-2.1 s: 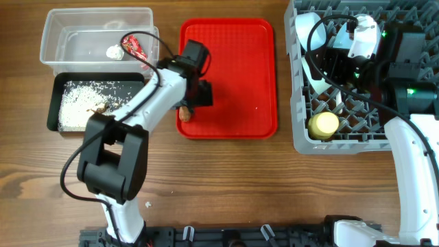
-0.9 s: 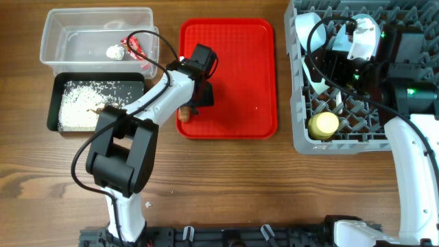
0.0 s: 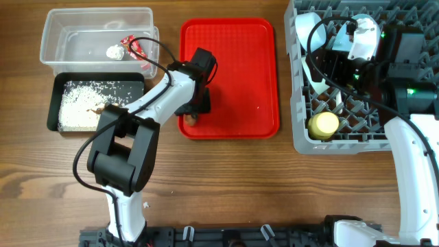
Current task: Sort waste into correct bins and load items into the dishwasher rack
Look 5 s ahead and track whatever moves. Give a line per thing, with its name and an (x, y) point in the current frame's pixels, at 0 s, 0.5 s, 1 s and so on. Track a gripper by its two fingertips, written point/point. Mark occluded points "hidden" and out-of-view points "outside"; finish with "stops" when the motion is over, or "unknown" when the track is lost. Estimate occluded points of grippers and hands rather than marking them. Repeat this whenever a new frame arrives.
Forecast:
orange carrot: (191, 107) (194, 101) (145, 84) (110, 87) (109, 104) stops
robot's left gripper: (186, 111)/(200, 110) (192, 108)/(196, 108) (156, 80)/(160, 78) (99, 94)/(101, 90) (107, 116)/(118, 95) (85, 92)/(104, 62) (79, 85)/(100, 55) stops
robot's right gripper: (307, 58)/(337, 60) (307, 58)/(337, 60) (308, 58)/(337, 60) (309, 58)/(339, 60) (309, 59)/(339, 60) (310, 54)/(345, 52) (328, 70)/(369, 69) (338, 64)/(383, 64) (322, 102)/(366, 95) (310, 122)/(350, 113) (305, 126)/(344, 118)

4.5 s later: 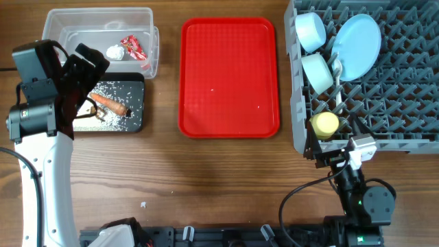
robot's left gripper: (79, 85)/(100, 55) (79, 85)/(100, 55) (79, 85)/(100, 55) (79, 85)/(100, 55) (86, 65)/(120, 51) (101, 116)/(137, 112) (96, 130)/(133, 125) (103, 134)/(138, 129) stops
robot's right gripper: (310, 122)/(350, 113) (305, 126)/(344, 118) (302, 130)/(339, 122) stops

